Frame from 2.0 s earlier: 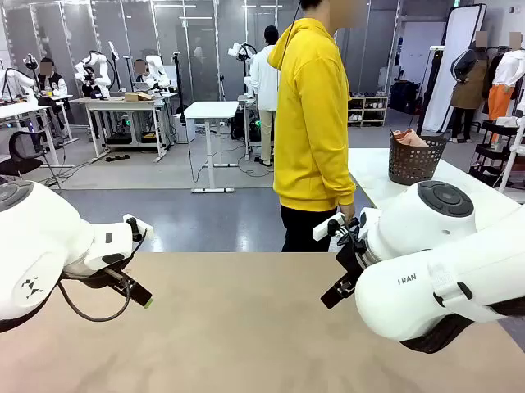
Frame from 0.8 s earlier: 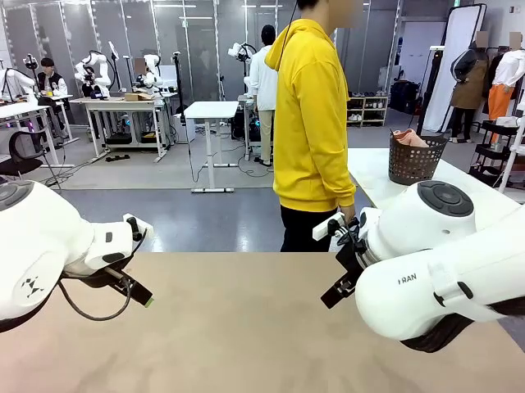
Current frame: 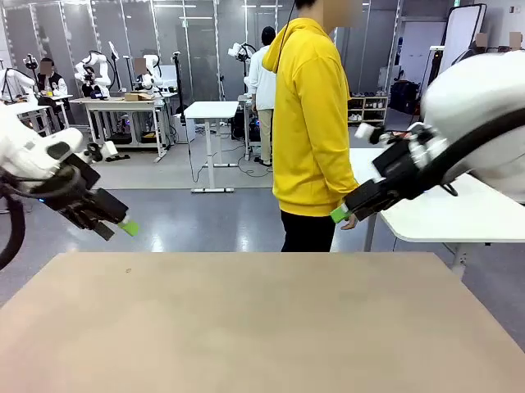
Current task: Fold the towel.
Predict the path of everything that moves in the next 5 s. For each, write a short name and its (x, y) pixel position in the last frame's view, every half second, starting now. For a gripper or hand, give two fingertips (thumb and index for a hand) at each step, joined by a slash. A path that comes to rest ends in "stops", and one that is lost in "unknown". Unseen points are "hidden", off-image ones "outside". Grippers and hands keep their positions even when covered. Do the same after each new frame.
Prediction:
black perforated basket: hidden (415, 159) (415, 159) (415, 159) (415, 159) (415, 159) (415, 160) (393, 170) (362, 192) (369, 230) (386, 248)
pink towel: hidden (412, 151) (412, 151) (412, 151) (412, 151) (412, 151) (413, 151) (389, 159) (355, 178) (359, 215) (373, 235)
hand on the left: (355, 222)/(345, 228) (353, 220)/(342, 228) (345, 216)/(335, 223) (338, 210)/(329, 218) (346, 203)/(338, 210) (339, 202)/(330, 209) (326, 203)/(316, 210) (293, 224)/(284, 231) (236, 247)/(229, 256) (228, 241)/(225, 248) (280, 237)/(280, 245)
hand on the right: outside outside outside outside (375, 140)/(379, 149) (401, 129)/(395, 144) (395, 135)/(388, 150) (375, 141)/(373, 151) (360, 158)/(364, 164) (368, 187)/(380, 192) (396, 210)/(406, 212)
robot's left gripper: (137, 235)/(113, 237) (52, 199)/(55, 224) outside outside outside stops
robot's right gripper: (356, 220)/(333, 222) (406, 228)/(403, 205) (506, 247)/(513, 214) outside outside outside stops

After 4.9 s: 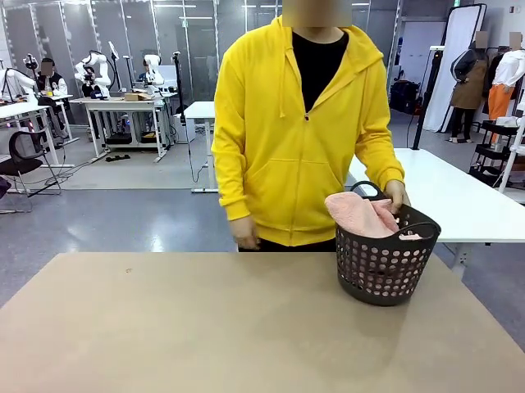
pink towel: (372, 234) (374, 237) (377, 247) (385, 200) (302, 235) (240, 295) (240, 295) (244, 282) (271, 244) (272, 237) (277, 228)
hand on the left: (258, 241)/(256, 249) (369, 220)/(375, 230) (383, 234)/(382, 245) (365, 181)/(367, 191) (280, 197)/(271, 213) (217, 264)/(203, 277) (224, 263)/(219, 280) (233, 236)/(230, 252) (257, 168)/(258, 179) (279, 158)/(278, 169) (221, 189)/(226, 202)
hand on the right: (395, 210)/(405, 212) (400, 214)/(407, 214) (401, 214)/(407, 214) (401, 214)/(408, 213) (404, 215)/(409, 213) (403, 208)/(409, 207) (385, 174)/(402, 175) (326, 182)/(348, 197) (308, 201)/(312, 229) (310, 165)/(303, 173) (326, 138)/(317, 145)

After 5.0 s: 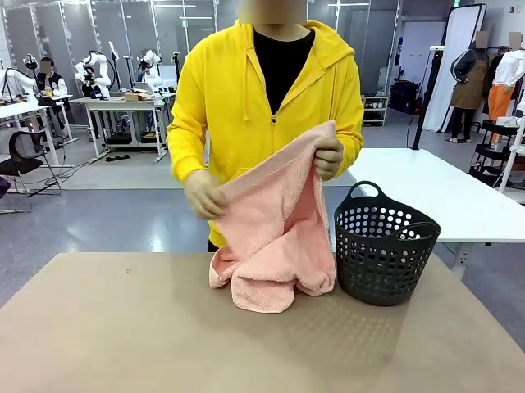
pink towel: (277, 228) (240, 240) (231, 242) (236, 237) (242, 235) (245, 234) stops
hand on the left: (221, 189)/(226, 202) (151, 165)/(151, 174) (123, 179)/(126, 192) (126, 174)/(133, 187) (133, 171)/(138, 184) (136, 170)/(139, 183) (134, 169)/(136, 183) (134, 167)/(136, 181) (134, 165)/(135, 179) (135, 163)/(137, 177) (135, 160)/(138, 174)
hand on the right: (326, 138)/(317, 145) (303, 193)/(296, 208) (319, 191)/(312, 206) (340, 177)/(331, 193) (348, 173)/(340, 189) (352, 170)/(345, 186) (352, 169)/(345, 186) (354, 169)/(347, 185) (355, 168)/(349, 184) stops
robot's left gripper: outside outside outside outside outside outside outside outside outside outside/(9, 123) (79, 145)/(98, 107)
robot's right gripper: outside outside outside outside outside outside outside (479, 129)/(474, 160) (471, 127)/(469, 159) (462, 124)/(461, 158) (391, 104)/(396, 142)

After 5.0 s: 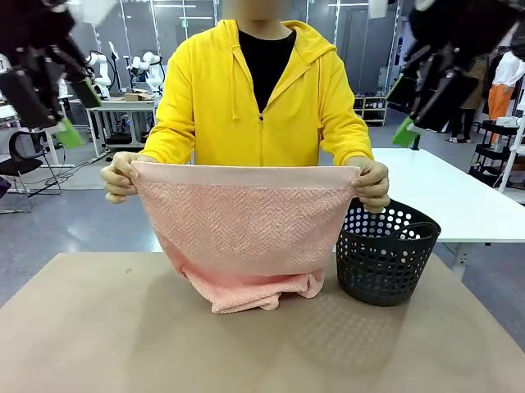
pink towel: (246, 231) (246, 229) (246, 230) (247, 230) (247, 230) (246, 231) (246, 232) (246, 233) (246, 233) (246, 233) (247, 214)
hand on the left: (135, 160)/(138, 174) (135, 159)/(137, 174) (131, 162)/(130, 179) (130, 164)/(128, 181) (130, 165)/(128, 181) (130, 166)/(129, 183) (129, 168)/(126, 185) (136, 207)/(135, 225) (163, 224)/(164, 241) (195, 235)/(198, 250) (196, 140)/(197, 148)
hand on the right: (358, 166)/(351, 183) (360, 162)/(354, 179) (361, 163)/(354, 180) (361, 164)/(355, 181) (361, 165)/(355, 181) (360, 165)/(354, 181) (360, 165)/(353, 181) (336, 195)/(332, 214) (318, 214)/(313, 232) (303, 230)/(295, 245) (307, 144)/(300, 149)
robot's left gripper: (79, 145)/(98, 107) (127, 151)/(143, 117) (147, 177)/(161, 147) (151, 196)/(165, 169) (163, 202)/(164, 199) stops
robot's right gripper: (391, 104)/(396, 142) (368, 108)/(372, 143) (338, 141)/(343, 171) (322, 167)/(327, 194) (317, 195)/(319, 204) (319, 199)/(319, 200) stops

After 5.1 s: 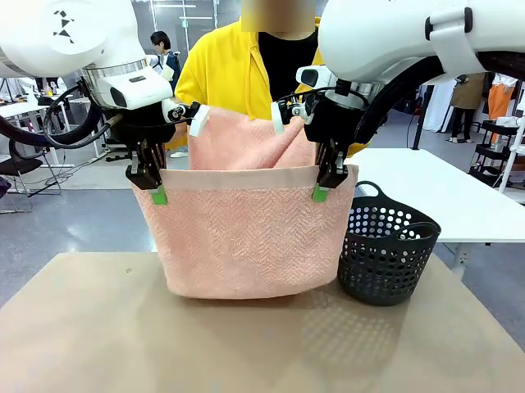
pink towel: (247, 209) (247, 202) (245, 209) (244, 221) (244, 224) (244, 231) stops
hand on the left: (195, 115)/(194, 122) (196, 97)/(203, 91) (188, 111)/(190, 111) (169, 136)/(163, 145) (140, 151)/(130, 166) (132, 164)/(124, 178) (134, 166)/(133, 174) (134, 165)/(134, 174) (137, 165)/(133, 174) (145, 162)/(129, 167) (139, 160)/(138, 175)
hand on the right: (308, 121)/(303, 124) (314, 119)/(309, 124) (320, 128)/(318, 136) (334, 144)/(336, 154) (348, 151)/(350, 161) (354, 164)/(354, 175) (351, 164)/(347, 179) (352, 163)/(348, 178) (352, 162)/(353, 175) (350, 158)/(360, 167) (351, 157)/(353, 168)
robot's left gripper: (163, 203)/(163, 202) (163, 203)/(163, 202) (163, 203)/(163, 202) (163, 203)/(163, 202) (163, 203)/(163, 202) (163, 203)/(163, 202) (163, 203)/(164, 202) (162, 206)/(165, 198) (153, 198)/(167, 172) (139, 161)/(152, 129) (152, 162)/(163, 130)
robot's right gripper: (317, 199)/(317, 200) (317, 199)/(317, 200) (317, 199)/(317, 200) (317, 199)/(317, 200) (317, 199)/(317, 200) (317, 199)/(317, 200) (317, 199)/(317, 200) (317, 197)/(318, 203) (317, 177)/(322, 202) (323, 139)/(329, 169) (321, 136)/(327, 168)

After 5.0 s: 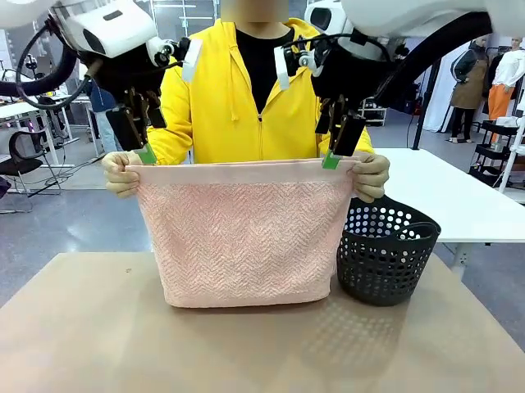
pink towel: (245, 232) (246, 231) (246, 232) (246, 233) (246, 233) (246, 235) (245, 236) (245, 236) (245, 225) (244, 214) (244, 206)
hand on the left: (139, 160)/(138, 175) (138, 160)/(138, 173) (138, 160)/(138, 172) (139, 162)/(138, 170) (139, 163)/(138, 169) (137, 169)/(125, 178) (156, 237)/(161, 254) (171, 295)/(185, 309) (176, 261)/(182, 275) (179, 205)/(182, 219) (169, 160)/(168, 173)
hand on the right: (351, 157)/(353, 168) (356, 153)/(351, 163) (358, 154)/(353, 164) (357, 155)/(352, 165) (356, 156)/(352, 166) (354, 175)/(357, 187) (342, 232)/(339, 246) (331, 282)/(330, 297) (322, 267)/(317, 284) (320, 198)/(317, 212) (330, 147)/(332, 159)
robot's left gripper: (152, 162)/(163, 130) (164, 189)/(175, 160) (173, 204)/(175, 199) stops
robot's right gripper: (321, 136)/(327, 168) (318, 156)/(324, 184) (319, 185)/(320, 191) (320, 189)/(321, 190) stops

